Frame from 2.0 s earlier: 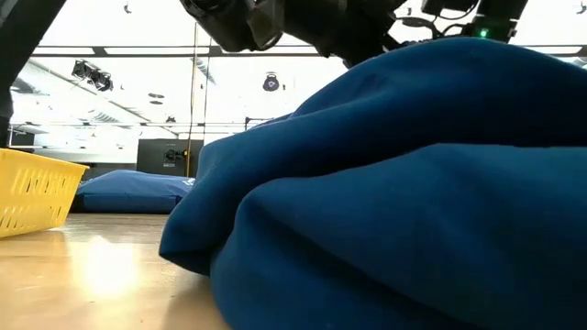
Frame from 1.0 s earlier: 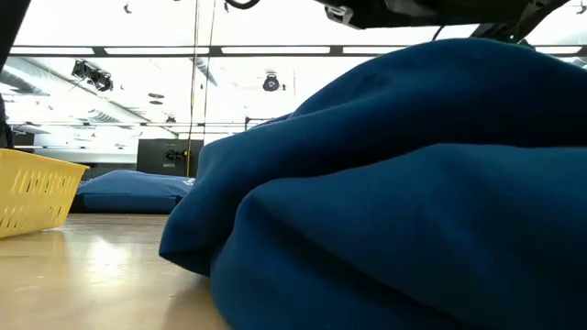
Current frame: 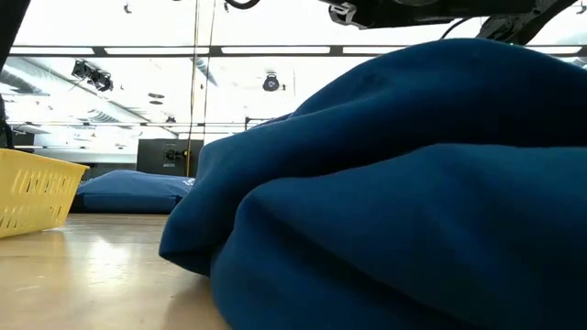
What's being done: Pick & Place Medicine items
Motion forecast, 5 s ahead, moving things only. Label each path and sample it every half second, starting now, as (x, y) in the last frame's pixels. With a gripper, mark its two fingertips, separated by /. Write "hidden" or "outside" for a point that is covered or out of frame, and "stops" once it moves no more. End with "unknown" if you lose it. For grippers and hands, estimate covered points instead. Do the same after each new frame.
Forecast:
robot's left gripper: (454, 9)/outside (454, 16)/(523, 7) outside outside (172, 23)/outside (175, 25)/(162, 6) (204, 57)/(180, 26) (226, 92)/(203, 69) (222, 104)/(198, 89) (220, 110)/(196, 95) (222, 101)/(200, 73)
robot's right gripper: (476, 178)/(484, 179) (473, 178)/(488, 180) (452, 148)/(464, 151) (381, 49)/(386, 60) (344, 56)/(348, 66) (362, 87)/(364, 97) (407, 67)/(395, 82) (450, 116)/(436, 125) (397, 100)/(375, 100) (412, 130)/(386, 131) (457, 115)/(451, 121)

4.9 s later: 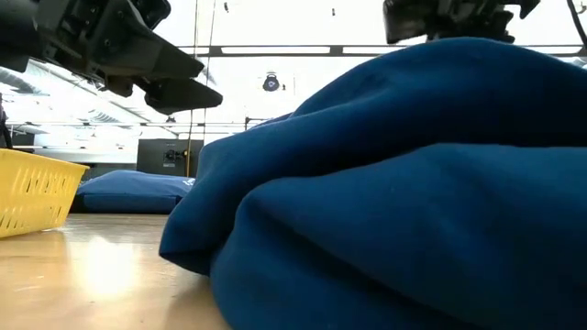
dark blue cloth: (413, 197) (413, 197) (412, 192) (397, 171) (374, 189) (404, 199) (404, 199) (404, 195) (403, 194) (400, 190) (375, 151)
robot's right gripper: (446, 115)/(439, 121) (433, 131)/(440, 149) (404, 157)/(415, 185) (412, 234)/(418, 246) (350, 137)/(350, 137) (352, 73)/(352, 73) (366, 67)/(364, 79) (384, 51)/(372, 69) (334, 50)/(324, 64) (317, 139)/(302, 144) (327, 241)/(307, 243)

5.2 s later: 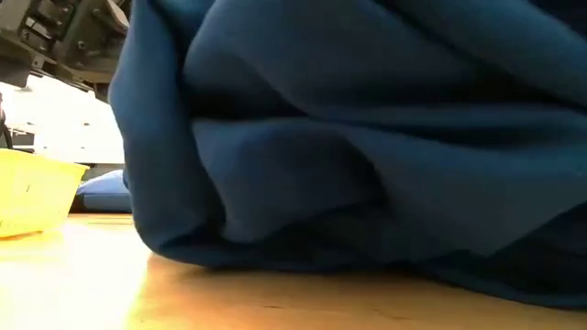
dark blue cloth: (367, 138) (353, 155) (340, 172) (335, 180) (354, 194) (368, 202) (370, 200) (371, 198) (371, 199) (361, 170) (342, 156)
robot's left gripper: (227, 111)/(195, 81) (226, 112)/(193, 82) (226, 97)/(182, 57) (226, 90)/(168, 41) (256, 192)/(218, 177) (303, 221)/(272, 200) (308, 219)/(275, 201) (309, 218)/(276, 203) (313, 211)/(278, 192) (321, 126)/(292, 93) outside
robot's right gripper: (314, 254)/(295, 254) (280, 162)/(276, 156) (295, 70)/(292, 71) outside (452, 164)/(375, 137) (346, 229)/(333, 176) (326, 187)/(319, 138) (302, 232)/(297, 193) (296, 232)/(296, 228) (292, 131)/(293, 128) (304, 16)/(305, 15)

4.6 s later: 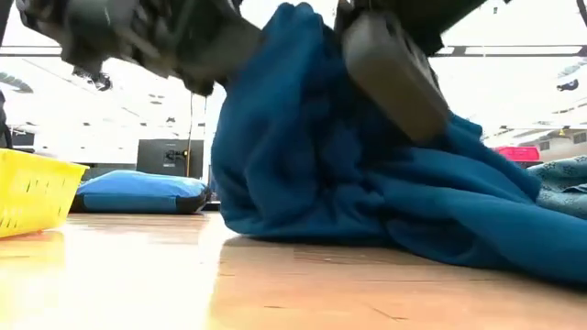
dark blue cloth: (358, 160) (338, 155) (327, 152) (350, 159) (382, 165) (383, 163) (367, 160) (321, 148) (289, 160) (295, 167) (298, 156)
robot's left gripper: (313, 90)/(284, 49) (230, 9)/outside (232, 50)/(193, 7) (268, 136)/(230, 104) (300, 185)/(263, 159) (298, 189)/(263, 165) (298, 189)/(261, 166) (297, 190)/(260, 167) (294, 195)/(255, 173) (295, 194)/(260, 179) (292, 178)/(280, 179)
robot's right gripper: (293, 100)/(294, 98) (304, 13)/(305, 11) (291, 69)/(292, 68) (358, 100)/(354, 109) outside/(553, 111) outside (515, 224)/(498, 195) (364, 134)/(364, 106) (265, 170)/(255, 138) (238, 186)/(233, 161) (215, 149)/(215, 147)

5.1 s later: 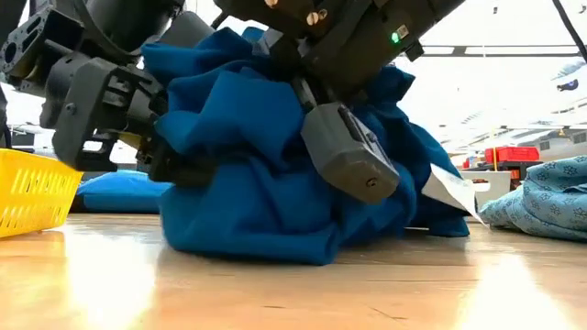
dark blue cloth: (298, 154) (323, 115) (280, 110) (289, 115) (279, 117) (270, 119) (287, 124) (302, 134) (324, 162) (336, 180) (330, 173)
robot's left gripper: (295, 171)/(284, 172) (295, 89)/(277, 63) outside (205, 63)/(188, 26) (200, 127)/(199, 101) (205, 141)/(185, 121) (201, 101)/(188, 78) (230, 121)/(228, 103) (231, 103)/(222, 79) (187, 17)/outside (163, 16)/outside
robot's right gripper: (218, 142)/(218, 140) (247, 66)/(247, 64) outside (286, 11)/(286, 10) (269, 44)/(271, 42) outside outside outside/(240, 1) (288, 150)/(292, 141) (326, 224)/(330, 213) (293, 95)/(298, 91)

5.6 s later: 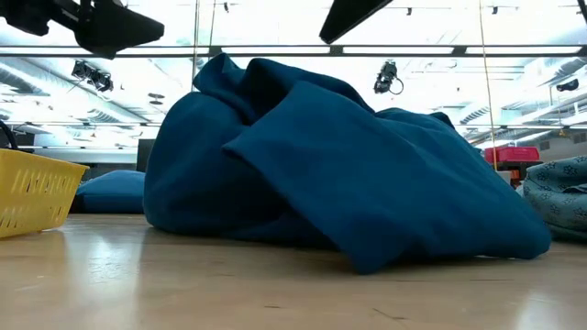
dark blue cloth: (330, 170) (330, 170) (327, 170) (328, 170) (328, 170) (311, 158) (289, 152) (278, 146) (287, 157) (290, 162) (290, 163)
light blue floral cloth: (552, 202) (552, 202) (552, 202) (552, 202) (552, 202) (552, 202) (552, 202) (552, 202) (552, 202) (560, 200) (564, 199)
robot's left gripper: (164, 28)/outside (163, 30)/outside (163, 30)/outside (162, 33)/outside (162, 38)/(109, 2) (162, 43)/(113, 10) (162, 43)/(114, 11) (163, 43)/(115, 11) (161, 43)/(109, 7) (152, 32)/outside (153, 40)/(78, 21)
robot's right gripper: (320, 37)/(322, 38) (453, 104)/(416, 103) (494, 262)/(437, 207) outside/(556, 255) (526, 273)/(481, 222) (426, 200)/(408, 154) (328, 151)/(327, 112) (296, 123)/(298, 87) (373, 76)/(375, 64) outside outside

